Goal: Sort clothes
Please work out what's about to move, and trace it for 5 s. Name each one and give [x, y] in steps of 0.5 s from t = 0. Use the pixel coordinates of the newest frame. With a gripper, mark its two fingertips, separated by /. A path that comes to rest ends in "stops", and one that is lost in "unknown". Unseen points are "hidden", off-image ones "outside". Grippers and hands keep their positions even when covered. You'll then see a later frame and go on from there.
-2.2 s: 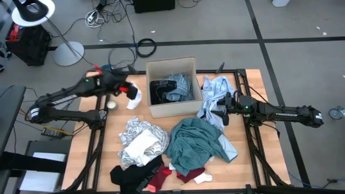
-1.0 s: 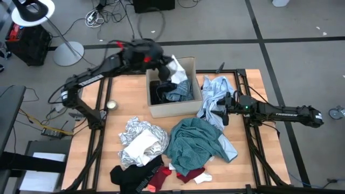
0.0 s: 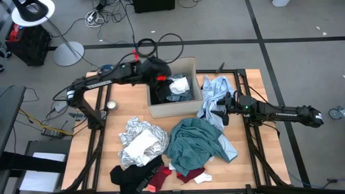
plain white garment: [141, 146] [141, 146] [141, 146] [141, 146] [141, 146] [142, 145] [144, 130] [155, 109] [167, 87] [171, 82] [172, 85]
robot's left gripper: [170, 75]/[171, 80] [154, 88]/[156, 93] [145, 109]/[146, 113] [146, 129]/[147, 134] [148, 136]/[149, 140] [145, 136]/[145, 136] [141, 116]/[141, 116] [152, 83]/[152, 83] [165, 60]/[165, 60] [171, 75]/[172, 76] [162, 81]/[163, 84]

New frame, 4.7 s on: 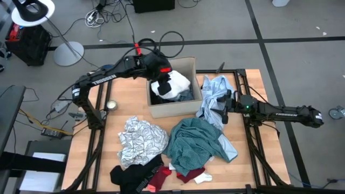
light blue shirt: [215, 100] [215, 100] [216, 100] [218, 103] [220, 106] [221, 106] [221, 106] [221, 106] [221, 101] [214, 88] [204, 89]
robot's left gripper: [169, 76]/[170, 79] [155, 86]/[156, 89] [139, 104]/[140, 107] [139, 110]/[140, 112] [139, 110]/[140, 112] [139, 110]/[140, 112] [139, 109]/[140, 112] [142, 111]/[143, 113] [146, 119]/[146, 121] stops
robot's right gripper: [210, 109]/[212, 100] [210, 108]/[212, 101] [213, 107]/[216, 100] [223, 95]/[225, 88] [230, 102]/[236, 97] [223, 99]/[230, 96] [220, 107]/[227, 105] [217, 104]/[217, 104] [223, 79]/[223, 79] [210, 48]/[210, 48] [176, 36]/[177, 36]

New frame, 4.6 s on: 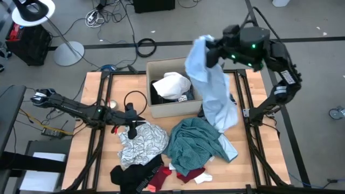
light blue shirt: [212, 85] [202, 90] [191, 95] [190, 96] [189, 95] [189, 95] [189, 94] [188, 93] [187, 92] [184, 89] [181, 87]
robot's right gripper: [202, 42]/[202, 41] [172, 44]/[172, 43] [170, 80]/[171, 79] [167, 95]/[171, 91] [172, 80]/[177, 75] [198, 77]/[204, 72] [215, 96]/[221, 91] [211, 115]/[216, 109] [204, 114]/[207, 110] [203, 103]/[203, 103] [196, 76]/[197, 76]

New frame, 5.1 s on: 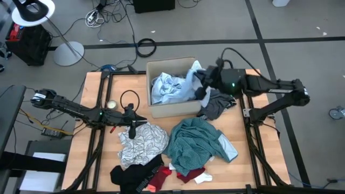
robot's right gripper: [192, 72]/[192, 72] [166, 57]/[166, 57] [166, 64]/[166, 64] [175, 80]/[176, 79] [171, 87]/[175, 82] [169, 78]/[173, 73] [174, 77]/[176, 73] [177, 86]/[178, 84] [175, 96]/[175, 96] [175, 86]/[176, 86] [185, 76]/[185, 76]

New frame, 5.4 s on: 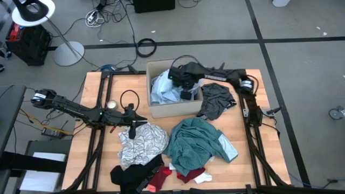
white garment with black pattern: [142, 142] [142, 142] [142, 142] [142, 142] [142, 142] [142, 142] [142, 143] [143, 141] [145, 126] [152, 91] [160, 72]
robot's left gripper: [147, 119]/[148, 122] [147, 119]/[148, 122] [147, 119]/[148, 122] [147, 120]/[148, 123] [147, 121]/[148, 123] [141, 126]/[141, 128] [138, 128]/[139, 130] [140, 122]/[140, 122] [142, 93]/[142, 93] [151, 39]/[151, 39] [167, 2]/[167, 2]
robot's right gripper: [187, 87]/[187, 87] [186, 94]/[186, 93] [179, 85]/[181, 81] [188, 80]/[191, 76] [206, 99]/[209, 95] [208, 123]/[211, 119] [208, 127]/[210, 123] stops

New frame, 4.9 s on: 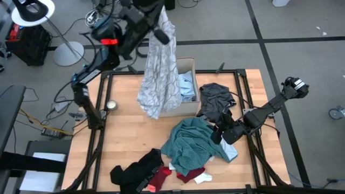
white garment with black pattern: [160, 70] [161, 80] [162, 91] [163, 95] [162, 94] [163, 92] [165, 89] stops
robot's left gripper: [162, 1]/[162, 1] [176, 51]/[176, 51] [179, 77]/[180, 78] [178, 77]/[179, 81] [168, 84]/[169, 88] [166, 91]/[167, 93] [167, 88]/[168, 90] [161, 80]/[162, 83] [146, 102]/[146, 106] [141, 111]/[142, 115] [142, 118]/[143, 121]
robot's right gripper: [207, 126]/[210, 122] [208, 126]/[210, 122] [207, 126]/[209, 122] [207, 127]/[209, 122] [207, 127]/[209, 122] [207, 127]/[209, 122] [206, 127]/[209, 122] [207, 127]/[209, 122] [206, 127]/[208, 123] [202, 134]/[203, 128] [196, 138]/[197, 132]

